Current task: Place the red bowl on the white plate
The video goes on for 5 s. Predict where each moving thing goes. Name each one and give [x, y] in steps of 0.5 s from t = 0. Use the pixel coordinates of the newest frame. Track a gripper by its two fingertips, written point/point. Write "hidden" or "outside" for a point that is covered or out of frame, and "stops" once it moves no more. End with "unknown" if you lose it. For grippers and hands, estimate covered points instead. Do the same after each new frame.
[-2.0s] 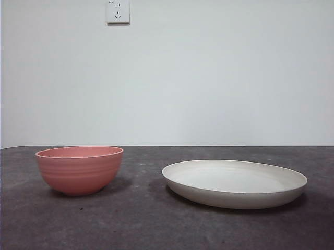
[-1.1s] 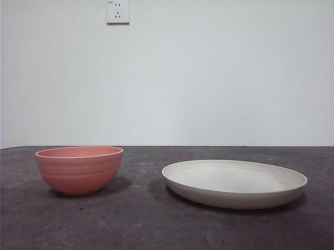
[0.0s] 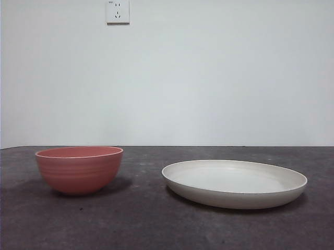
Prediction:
red bowl: [79, 170] [79, 170] [79, 170] [79, 170] [79, 170] [79, 170] [79, 170] [79, 169] [94, 159] [142, 132] [201, 133]
left gripper: outside outside outside outside outside [16, 112]/[69, 99] [22, 158]/[68, 150] [41, 162]/[60, 158] [61, 147]/[67, 148] [108, 120]/[114, 121] [164, 122]/[170, 122]

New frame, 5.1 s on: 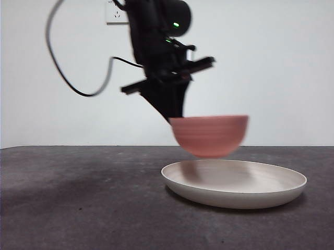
red bowl: [209, 136] [229, 158] [226, 166] stops
left gripper: [172, 125]/[178, 125] [190, 144]/[197, 144] [191, 149]/[201, 149] [165, 116]/[214, 106] [146, 29]/[195, 4] outside outside outside outside outside outside
right gripper: outside outside outside outside outside outside outside outside outside [281, 59]/[330, 97] [274, 106]/[321, 137]

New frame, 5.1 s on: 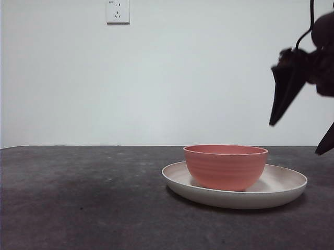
red bowl: [225, 168] [225, 168] [225, 167] [223, 166] [168, 149] [144, 161] [142, 169] stops
white plate: [234, 184] [234, 184] [234, 183] [233, 182] [174, 167] [150, 178] [148, 185] stops
right gripper: [271, 125]/[317, 154] [274, 160]/[304, 176] [279, 172]/[297, 181] [285, 179]/[290, 180] [233, 160]/[238, 161] [207, 169]/[219, 175] [200, 131]/[232, 150] [243, 41]/[279, 69] outside outside outside

